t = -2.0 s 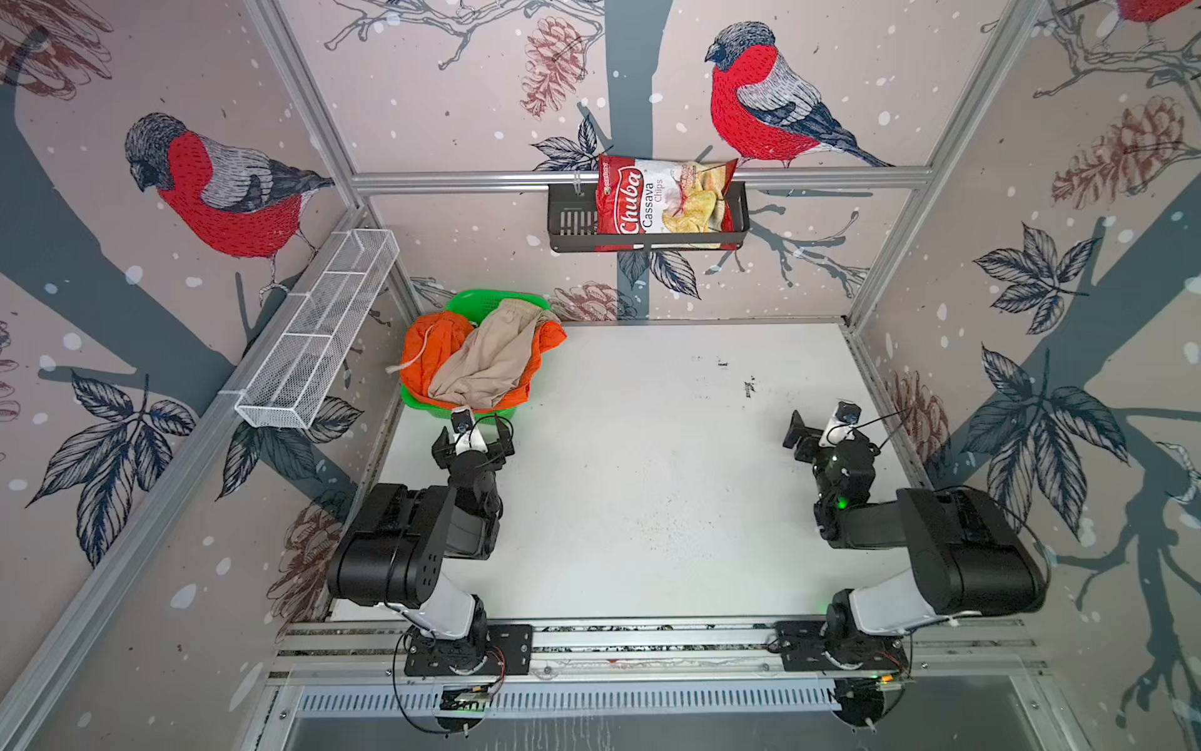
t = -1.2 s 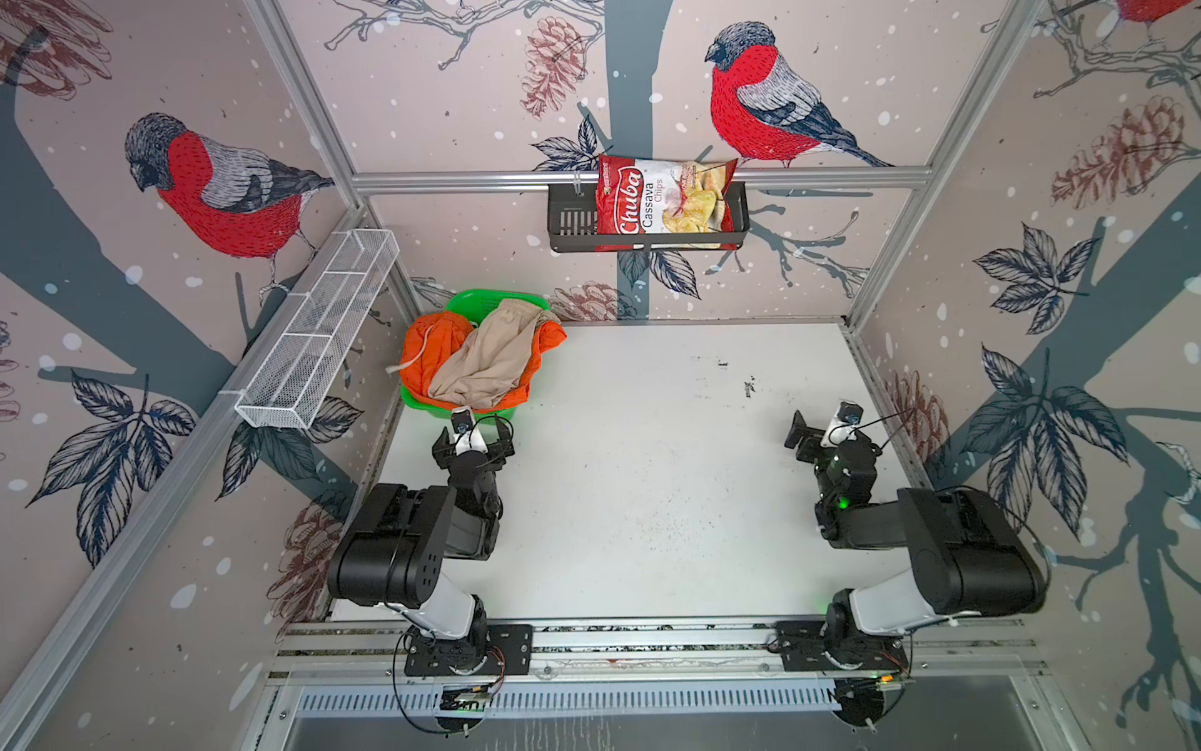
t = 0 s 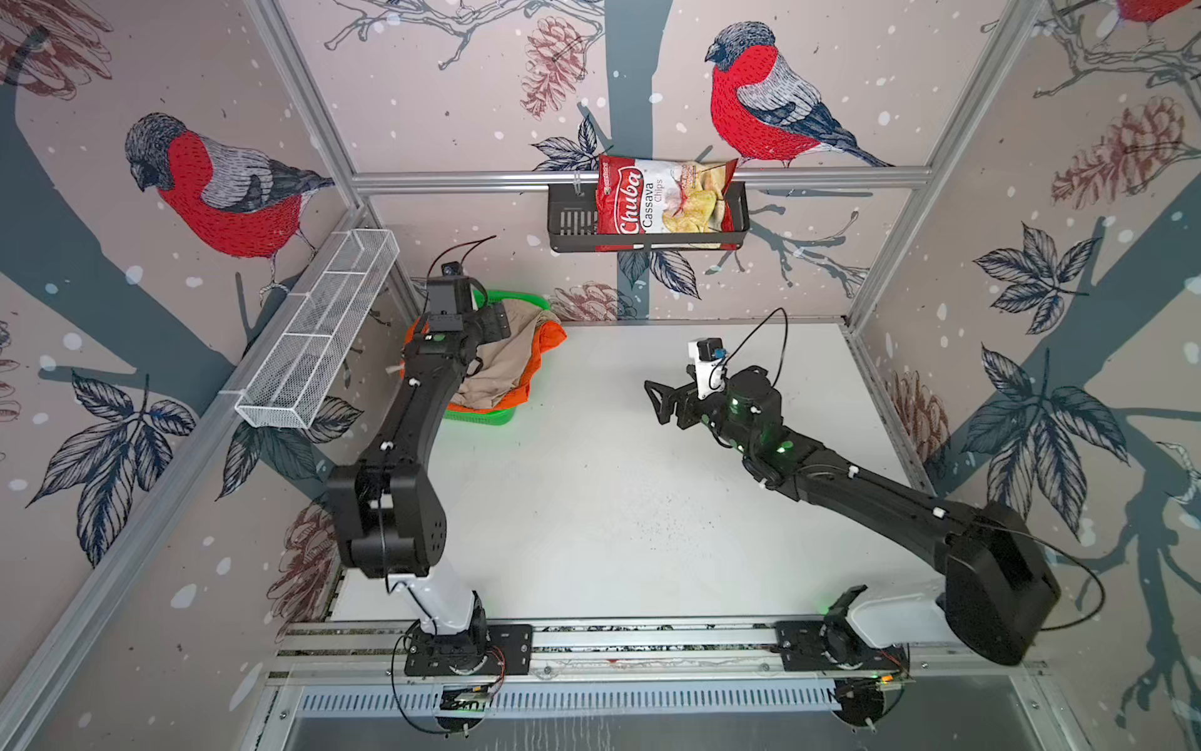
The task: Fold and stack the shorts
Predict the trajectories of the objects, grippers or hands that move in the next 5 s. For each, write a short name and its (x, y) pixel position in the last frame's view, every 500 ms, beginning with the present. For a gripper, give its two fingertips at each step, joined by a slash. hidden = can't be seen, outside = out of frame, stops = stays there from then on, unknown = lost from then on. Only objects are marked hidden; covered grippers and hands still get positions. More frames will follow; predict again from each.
beige shorts: (488, 357) (488, 357) (488, 357) (517, 357) (553, 358) (613, 388) (648, 436) (642, 456) (642, 476) stops
robot's left gripper: (461, 322)/(500, 313) (455, 330)/(492, 323) (481, 335)/(485, 334) (470, 281)/(470, 281) (530, 240)/(530, 240) (632, 267)/(632, 267) (672, 327)/(672, 327) (685, 371)/(685, 371) (664, 421)/(664, 421) (664, 484)/(664, 485) (674, 539)/(674, 540)
robot's right gripper: (647, 384)/(686, 368) (632, 400)/(669, 383) (629, 396)/(666, 380) (634, 387)/(673, 372) (651, 372)/(691, 358) (713, 363)/(757, 359) (723, 391)/(763, 376) (696, 401)/(720, 368) (689, 425)/(709, 397) (713, 431)/(740, 427) (727, 467)/(755, 480)

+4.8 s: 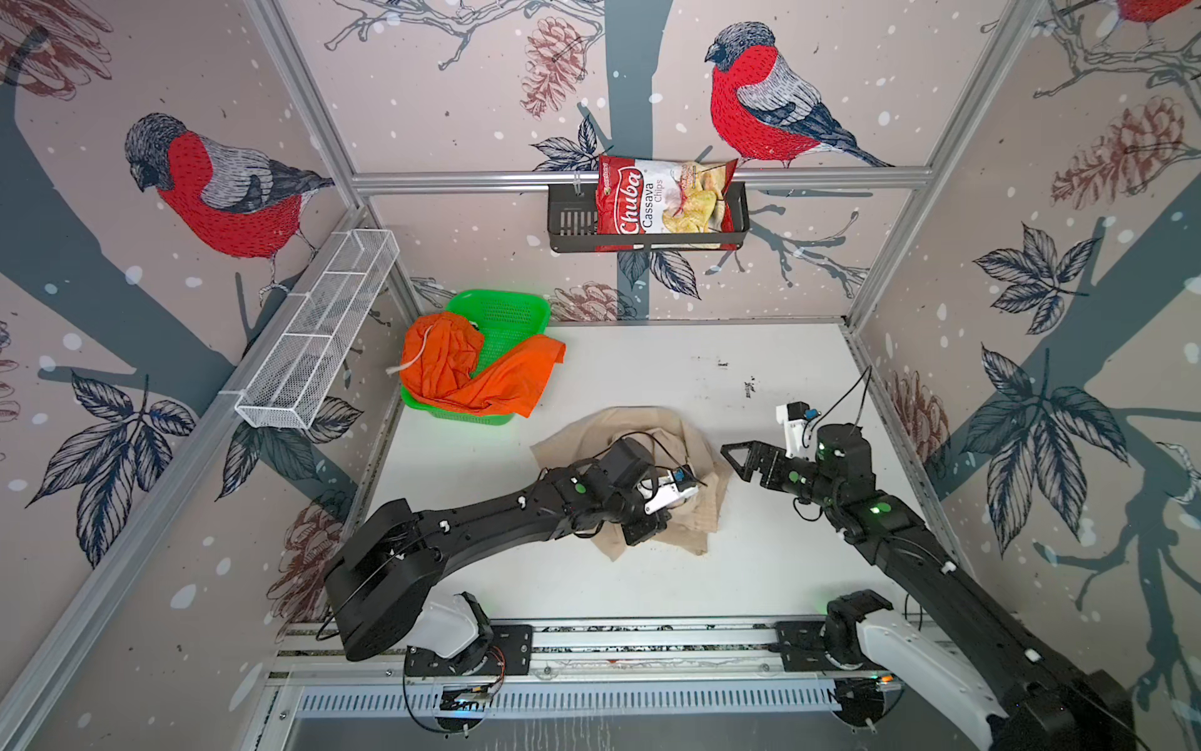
beige shorts: (636, 477) (636, 477) (636, 477) (636, 477) (636, 477) (645, 471) (666, 456) (690, 437) (715, 419) (717, 398) (719, 379)
robot's left gripper: (670, 518)/(670, 518) (664, 539)/(674, 567) (662, 529)/(676, 556) (659, 539)/(670, 561) (656, 539)/(667, 562) (641, 499)/(662, 524) (618, 450)/(647, 471) (623, 425)/(654, 446) (615, 433)/(646, 451) (640, 421)/(668, 444) (627, 418)/(656, 444)
robot's right gripper: (724, 450)/(753, 457) (723, 491)/(746, 510) (706, 515)/(718, 543) (699, 510)/(705, 540) (688, 522)/(694, 538) (714, 447)/(715, 447) (725, 348)/(726, 348) (754, 284)/(755, 284) (729, 344)/(730, 344) (730, 320)/(731, 320) (726, 298)/(727, 298)

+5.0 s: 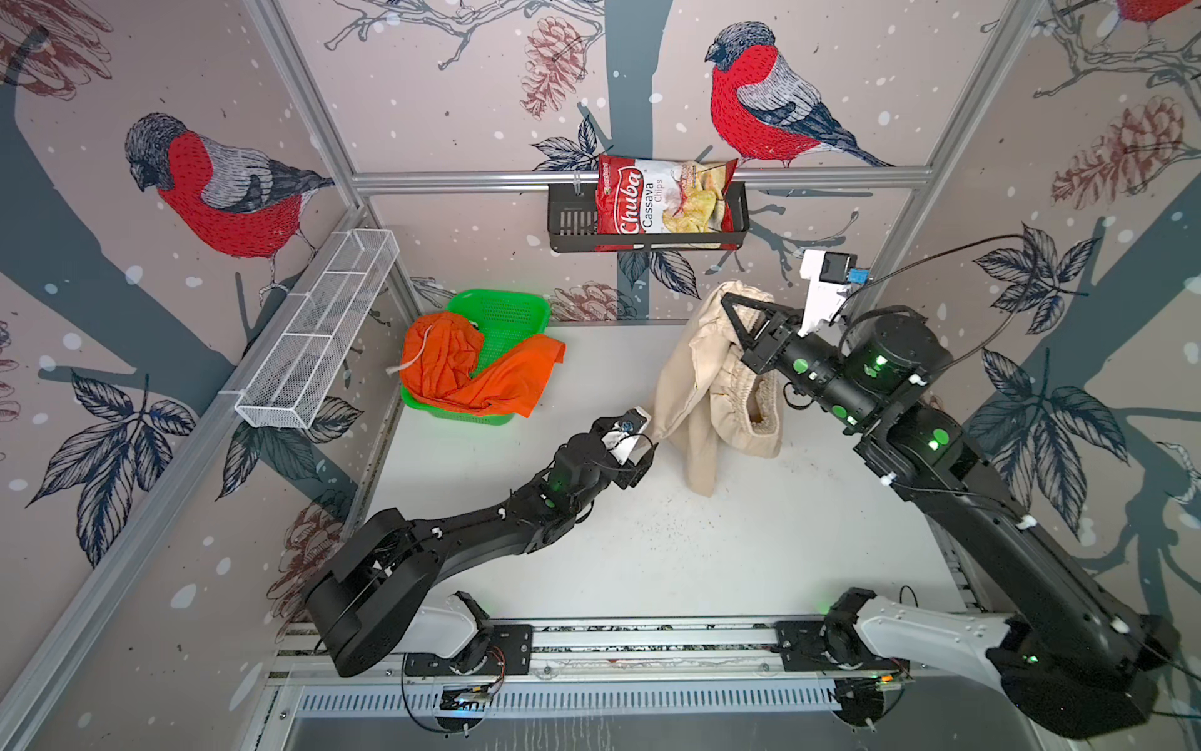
beige shorts: (719, 379) (727, 380) (737, 384) (752, 394) (736, 393) (707, 405) (688, 322) (670, 375) (683, 426) (683, 440) (683, 451)
robot's left gripper: (627, 418)/(656, 444) (629, 423)/(654, 447) (633, 428)/(634, 428) (579, 389)/(579, 389) (503, 371)/(503, 371) (512, 354)/(512, 354) (522, 258)/(522, 259) (552, 415)/(552, 416) (569, 495)/(569, 495) (566, 521)/(566, 544) (589, 485)/(603, 537)
robot's right gripper: (726, 298)/(727, 298) (736, 285)/(737, 284) (781, 287)/(782, 287) (830, 324)/(831, 324) (861, 324)/(861, 323) (821, 317)/(822, 317) (771, 239)/(772, 239) (777, 383)/(778, 383) (775, 456)/(776, 457) (778, 478)/(790, 486) (783, 441)/(804, 449)

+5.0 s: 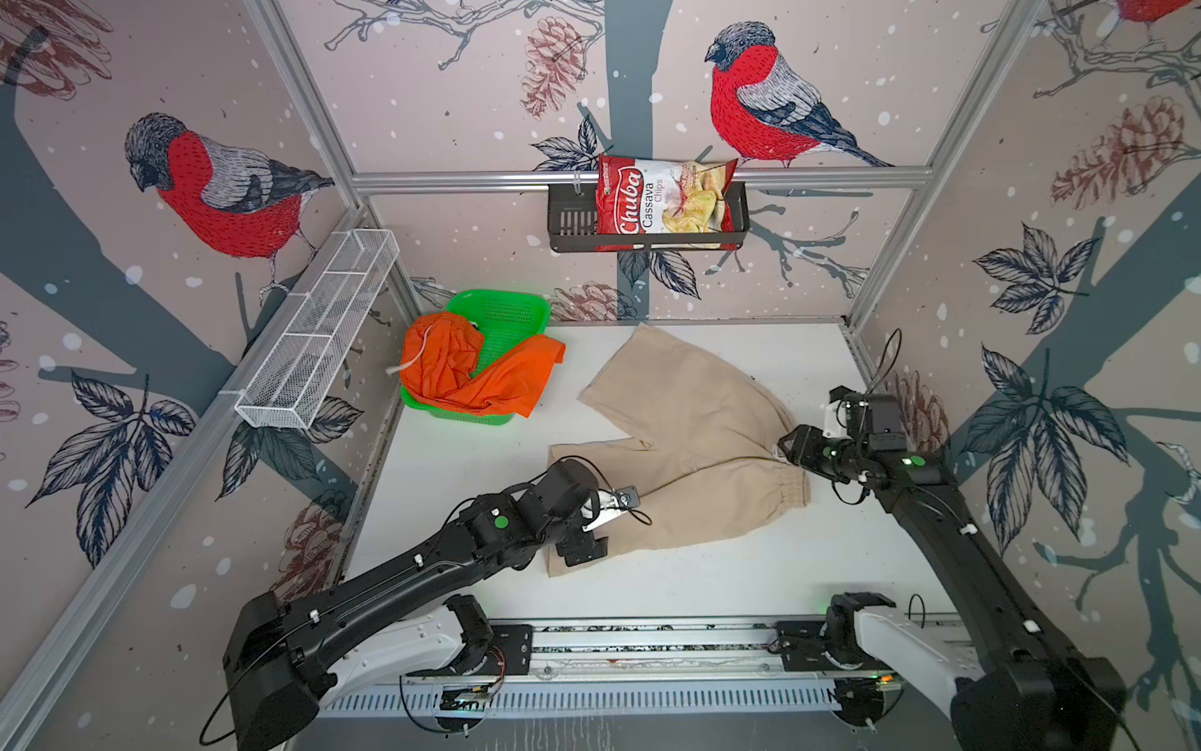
robot's left gripper: (591, 483)/(606, 535) (602, 468)/(631, 508) (649, 428)/(679, 451) (716, 412)/(732, 423) (740, 425)/(755, 433) (741, 434)/(755, 439) (746, 423)/(760, 428) (730, 408)/(748, 415) (747, 504)/(758, 515) (751, 532)/(759, 542) (756, 535)/(766, 546)
robot's right gripper: (781, 443)/(802, 452) (785, 478)/(810, 491) (778, 482)/(800, 493) (775, 493)/(784, 498) (769, 503)/(774, 506) (763, 521)/(768, 524) (749, 544)/(759, 550) (785, 465)/(808, 480) (778, 457)/(796, 468) (776, 447)/(790, 456) (773, 411)/(789, 420)

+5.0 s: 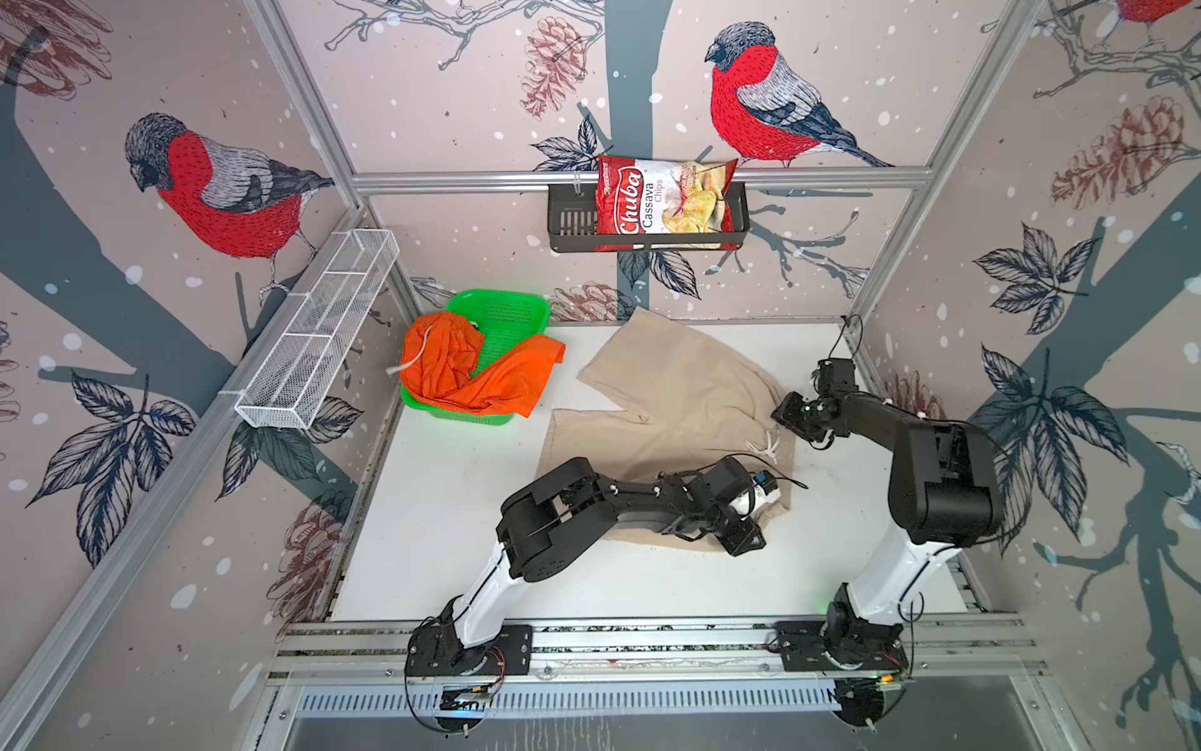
robot's left gripper: (756, 535)/(766, 546) (718, 488)/(731, 497) (655, 486)/(669, 490) (633, 484)/(648, 486) (615, 488)/(627, 488) (606, 483)/(616, 481) (597, 484)/(610, 481) (592, 488)/(604, 486) (581, 480)/(596, 477) (576, 501)/(591, 498) (576, 501)/(591, 498)
robot's right gripper: (773, 414)/(788, 423) (771, 430)/(787, 438) (752, 509)/(765, 516) (745, 468)/(765, 476) (707, 498)/(725, 503) (739, 491)/(758, 499) (688, 482)/(707, 484) (673, 506)/(692, 508) (713, 457)/(733, 463) (802, 471)/(824, 495) (791, 505)/(797, 514)

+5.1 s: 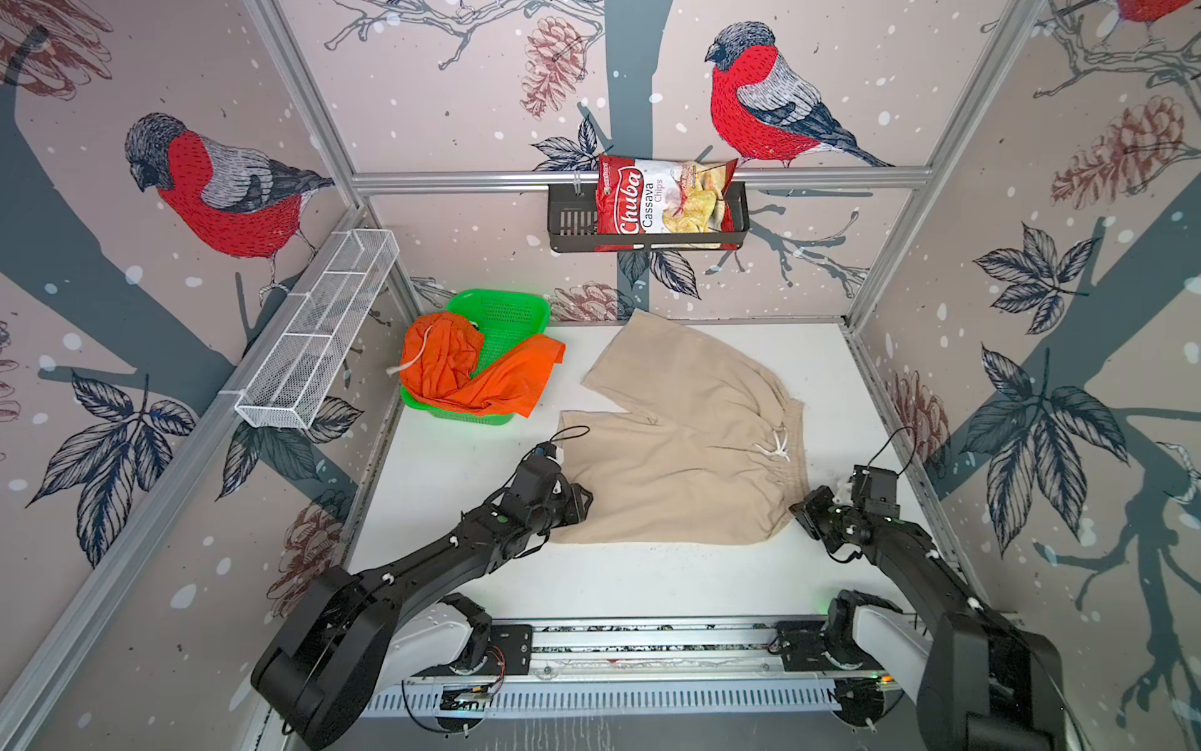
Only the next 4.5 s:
robot's left gripper: (575, 500)/(592, 496) (558, 496)/(580, 478) (542, 543)/(556, 519) (544, 549)/(554, 529) (546, 544)/(554, 529) (551, 533)/(552, 530) (546, 537)/(546, 537) (531, 526)/(531, 526) (523, 522)/(523, 522) (519, 473)/(520, 473)
robot's right gripper: (792, 508)/(793, 510) (790, 502)/(791, 503) (790, 501)/(791, 503) (790, 500)/(791, 501) (790, 499)/(791, 501) (789, 499)/(790, 500) (765, 502)/(766, 503) (766, 499)/(767, 500) (791, 527)/(792, 529) (801, 506)/(802, 507)

